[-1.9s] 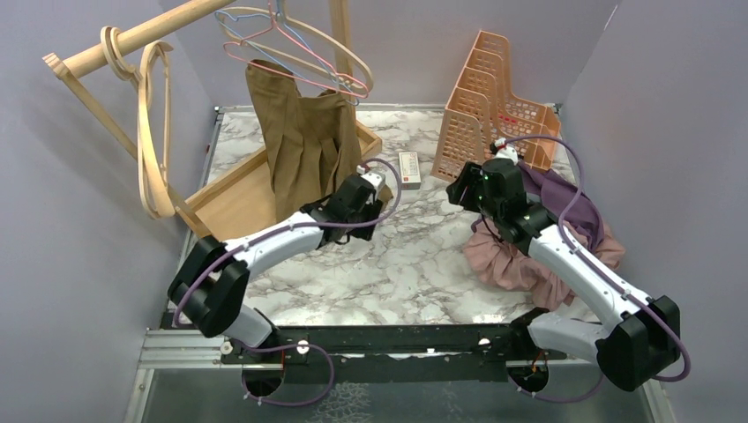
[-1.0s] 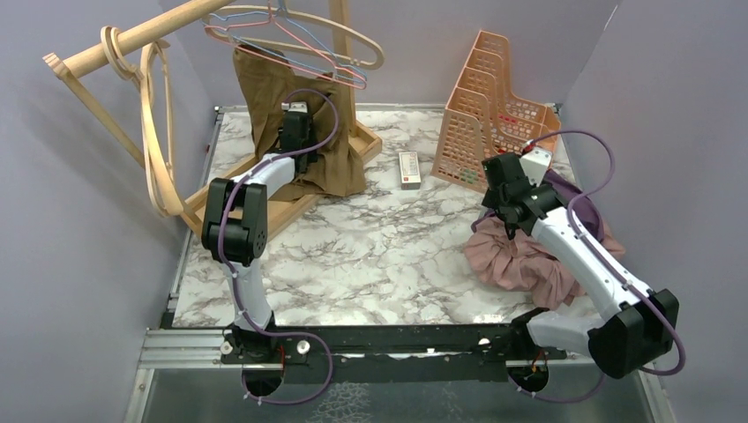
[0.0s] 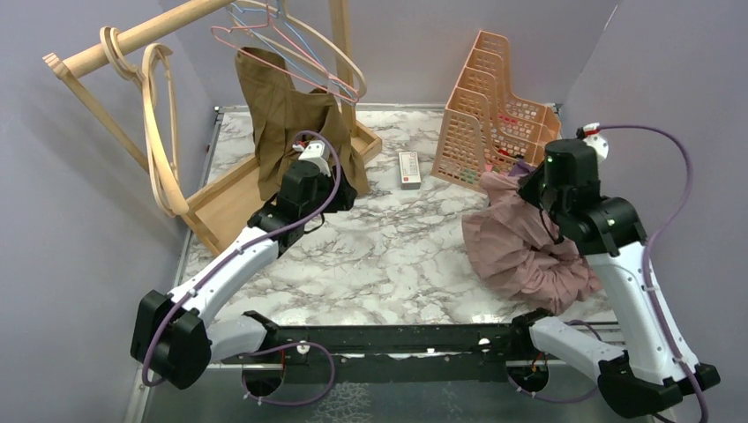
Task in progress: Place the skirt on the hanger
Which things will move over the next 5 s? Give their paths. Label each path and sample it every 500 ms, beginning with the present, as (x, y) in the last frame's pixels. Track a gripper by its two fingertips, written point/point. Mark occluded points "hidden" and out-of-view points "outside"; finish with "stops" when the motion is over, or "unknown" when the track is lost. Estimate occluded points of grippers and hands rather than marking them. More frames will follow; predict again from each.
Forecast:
pink ruffled skirt: (526, 245) (492, 248) (458, 250) (444, 251) (444, 251) (444, 251) (444, 249) (412, 222) (396, 248) (392, 264) (392, 264)
robot's left gripper: (338, 192)/(356, 192) (321, 191)/(343, 190) (318, 187)/(348, 189) (391, 246)/(405, 253) (405, 279)/(420, 285) (409, 269)/(420, 272) (399, 253)/(399, 253) (351, 168)/(351, 168) (330, 250)/(345, 250) (356, 269)/(363, 269) (357, 270)/(365, 269)
robot's right gripper: (524, 181)/(524, 181) (466, 148)/(466, 148) (443, 179)/(461, 180) (464, 251)/(479, 251) (474, 238)/(478, 239) (470, 233)/(479, 235) (470, 229)/(470, 229) (467, 175)/(467, 175) (446, 247)/(452, 248) stops

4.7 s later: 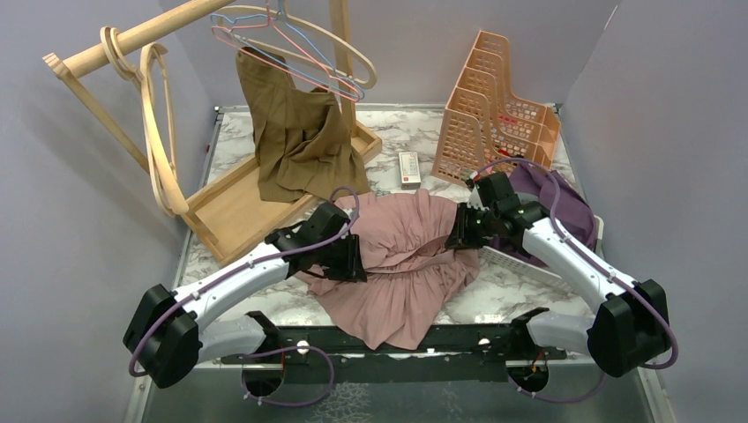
robot's left gripper: (359, 279)/(366, 279) (359, 258)/(369, 257) (359, 263)/(373, 263) (361, 268)/(367, 268) (363, 261)/(363, 261) (346, 209)/(346, 209) (332, 270)/(332, 270) (327, 240)/(327, 240) (318, 235)/(329, 233) (316, 222)/(331, 220) (318, 218)/(332, 216)
robot's right gripper: (447, 245)/(451, 246) (448, 242)/(452, 242) (448, 241)/(452, 242) (449, 241)/(452, 241) (451, 240)/(451, 240) (456, 198)/(456, 198) (453, 255)/(453, 255) (439, 223)/(439, 223) (420, 187)/(432, 185) (377, 99)/(379, 98) (354, 97)/(359, 94)

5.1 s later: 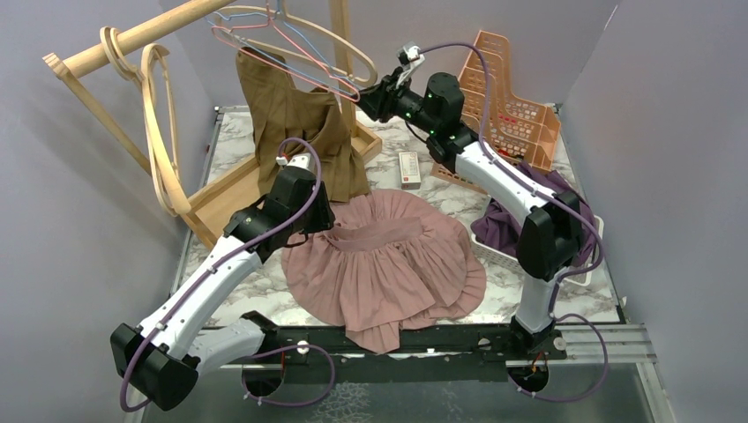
blue wire hanger: (284, 50) (286, 49) (289, 44) (289, 42) (280, 50) (282, 50) (286, 46) (287, 46) (291, 42) (289, 27) (317, 48)
robot's right gripper: (351, 98)/(356, 95) (349, 89)/(349, 89) (350, 96)/(361, 88) (350, 76)/(374, 61) (338, 93)/(353, 77) (332, 83)/(348, 68) (333, 88)/(350, 73) (338, 84)/(342, 79) (339, 82)/(339, 82) (345, 66)/(345, 66) (373, 98)/(373, 98)

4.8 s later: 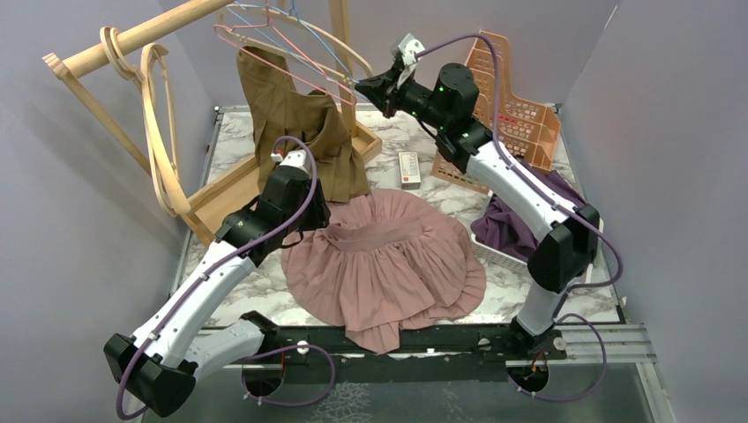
blue wire hanger: (294, 35) (352, 69) (368, 123) (384, 177) (386, 209) (389, 213) (394, 214) (395, 212) (407, 216) (421, 221) (414, 220)
robot's left gripper: (313, 213)/(328, 212) (316, 187)/(333, 188) (292, 109)/(334, 133) (335, 148)/(354, 184) (349, 185)/(349, 185) (350, 190)/(350, 190) (357, 194)/(357, 194) (358, 192)/(360, 199) (323, 222)/(341, 226) (319, 239)/(333, 236) (328, 232)/(328, 232)
robot's right gripper: (355, 85)/(355, 85) (417, 121)/(417, 121) (487, 183)/(487, 183) (473, 226)/(473, 226) (463, 236)/(463, 236) (435, 211)/(443, 184) (383, 182)/(388, 169) (375, 185)/(375, 185) (404, 198)/(404, 198) (401, 214)/(401, 214) (392, 211)/(393, 210)

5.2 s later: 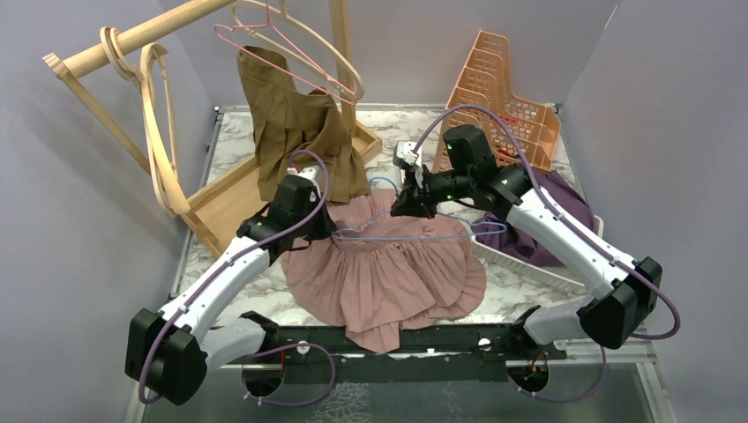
blue wire hanger: (411, 221) (406, 240) (400, 242) (399, 242) (398, 243) (393, 239) (388, 238) (383, 225) (377, 212) (373, 201) (371, 205)
robot's left gripper: (335, 227)/(335, 227) (360, 231)/(360, 231) (352, 222)/(365, 231) (330, 216)/(338, 235) (351, 225)/(352, 230) (363, 237)/(364, 239) (365, 240)/(365, 241) (362, 230)/(362, 231) (350, 211)/(351, 213) (347, 206)/(348, 207) (346, 205)/(347, 206)
robot's right gripper: (390, 212)/(390, 211) (383, 225)/(383, 225) (379, 226)/(379, 226) (378, 223)/(378, 223) (377, 228)/(377, 228) (373, 229)/(373, 229) (367, 231)/(367, 231) (372, 233)/(374, 217) (422, 200)/(434, 195) (413, 220)/(426, 229) (406, 222)/(411, 227)

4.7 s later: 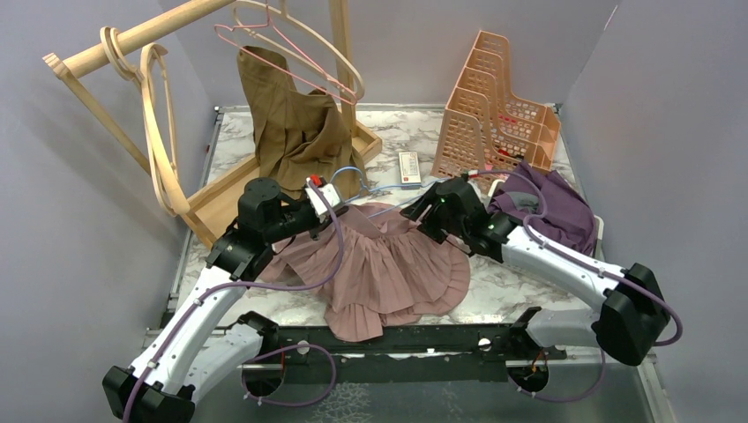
pink ruffled skirt: (373, 266) (373, 264) (373, 262) (371, 257) (369, 251) (368, 247) (369, 250) (373, 247) (372, 245) (374, 243) (387, 248)
robot's left gripper: (347, 206)/(348, 207) (345, 206)/(345, 207) (336, 224)/(336, 226) (327, 224)/(328, 225) (321, 212)/(322, 213) (319, 206)/(320, 207) (322, 209)/(323, 210) (322, 218)/(322, 219) (321, 219)/(322, 220) (337, 220)/(338, 221) (346, 222)/(347, 223)
robot's right gripper: (404, 212)/(418, 225) (412, 224)/(412, 224) (443, 201)/(443, 201) (456, 191)/(456, 191) (442, 194)/(442, 194) (447, 191)/(447, 191) (446, 195)/(446, 195) (451, 188)/(451, 188) (434, 193)/(434, 193) (394, 198)/(394, 198) (396, 207)/(402, 188)

